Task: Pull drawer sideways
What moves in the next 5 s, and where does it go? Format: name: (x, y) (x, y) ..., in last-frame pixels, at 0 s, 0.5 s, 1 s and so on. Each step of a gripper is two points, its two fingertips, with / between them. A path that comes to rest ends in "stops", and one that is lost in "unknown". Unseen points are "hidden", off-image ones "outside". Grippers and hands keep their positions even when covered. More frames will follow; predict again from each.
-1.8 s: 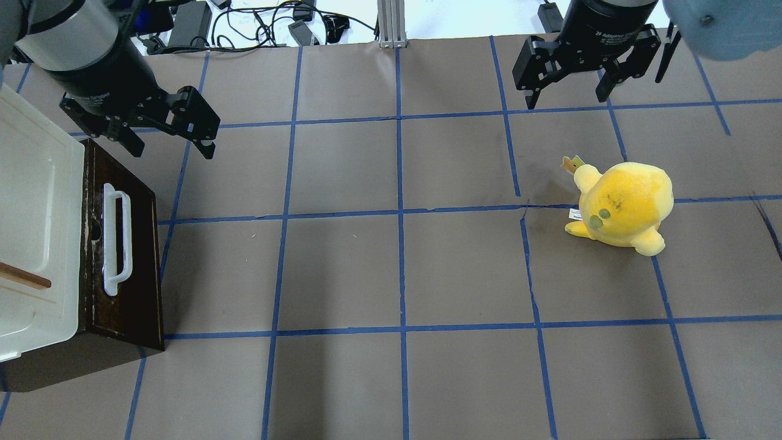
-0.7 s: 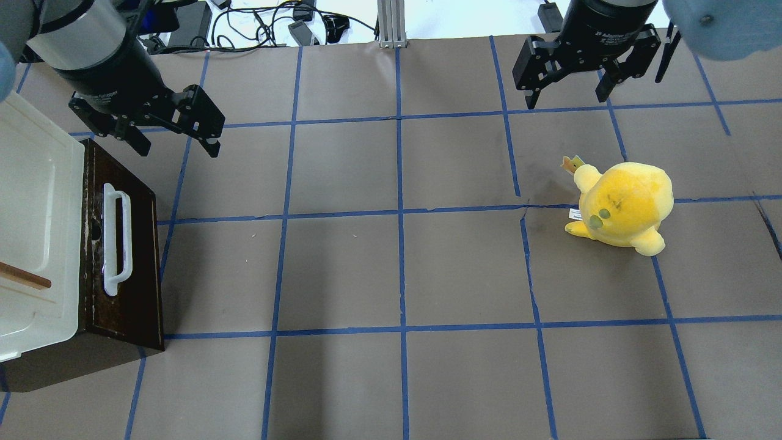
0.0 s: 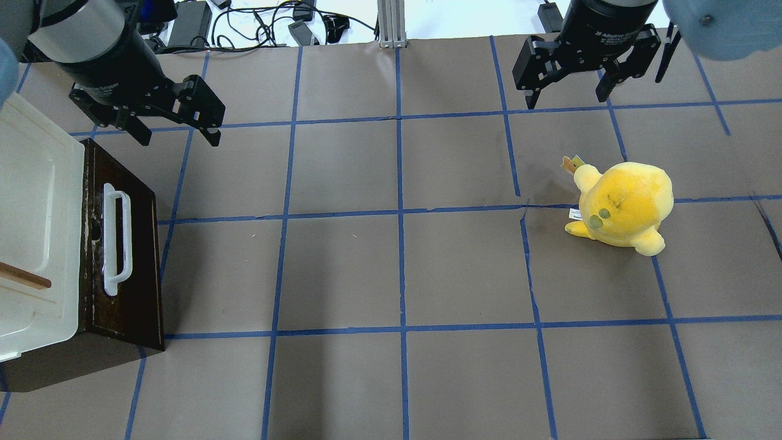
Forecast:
left gripper: (145, 144)/(216, 145) (146, 138)/(217, 139) (144, 143)/(215, 142) (142, 165)/(209, 167) (140, 186)/(202, 191) (132, 196)/(192, 203) (128, 200)/(186, 208) (122, 209)/(172, 218) (121, 212)/(170, 221) (120, 216)/(168, 224) (119, 219)/(166, 227)

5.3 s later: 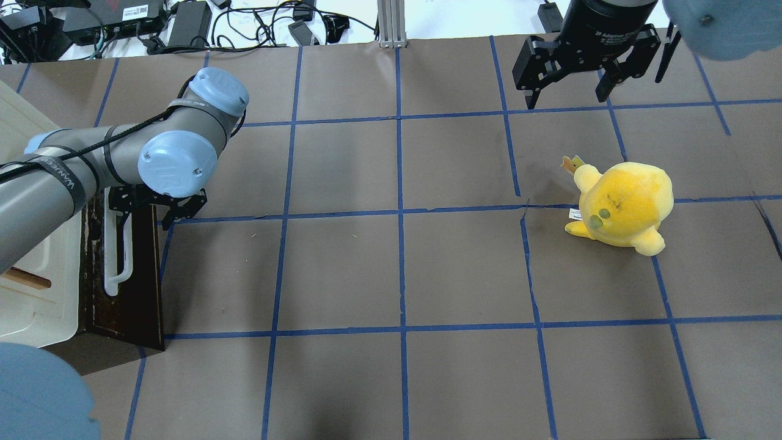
brown wooden drawer with white handle: (68, 248) (68, 248) (68, 248) (68, 248) (69, 248) (70, 248) (73, 247) (73, 247) (78, 247) (84, 245) (92, 244)
left gripper: (119, 221)/(165, 229) (115, 224)/(162, 230) (112, 227)/(159, 232) (116, 226)/(157, 230) (119, 222)/(150, 227) (122, 221)/(143, 224) (126, 221)/(139, 222) (126, 220)/(139, 221) (131, 219)/(144, 220) (138, 216)/(152, 217) (146, 213)/(159, 215)

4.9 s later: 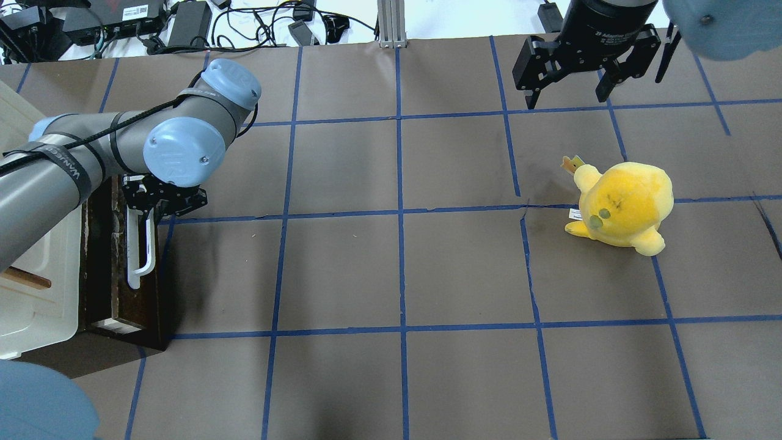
brown wooden drawer with white handle: (90, 244) (99, 243) (105, 241) (109, 240) (117, 238) (122, 236) (123, 236) (121, 238) (123, 238) (127, 237) (132, 237)
left gripper: (144, 214)/(158, 215) (151, 211)/(165, 212) (157, 208)/(170, 209) (161, 208)/(174, 209) (169, 204)/(183, 205) (175, 202)/(188, 203) (176, 201)/(189, 202) (173, 201)/(187, 203) (175, 202)/(188, 203) (179, 202)/(192, 203) (184, 203)/(198, 204)

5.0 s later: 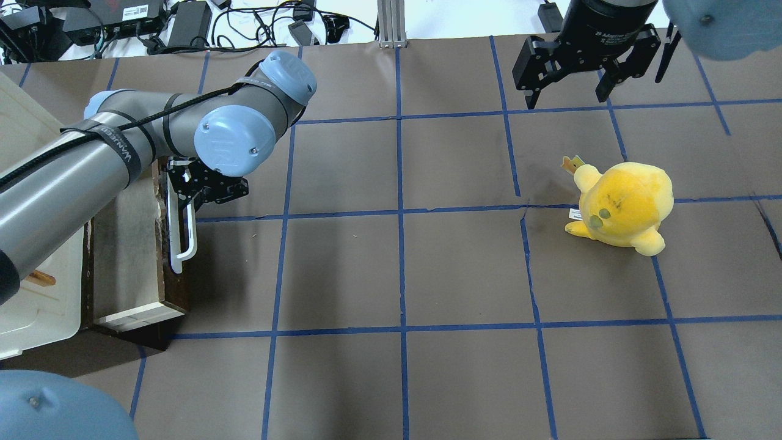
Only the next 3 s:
left gripper: (184, 203)/(198, 204) (180, 195)/(208, 200) (175, 188)/(219, 195) (170, 180)/(229, 191) (177, 155)/(243, 157) (185, 129)/(257, 120) (144, 117)/(219, 111)

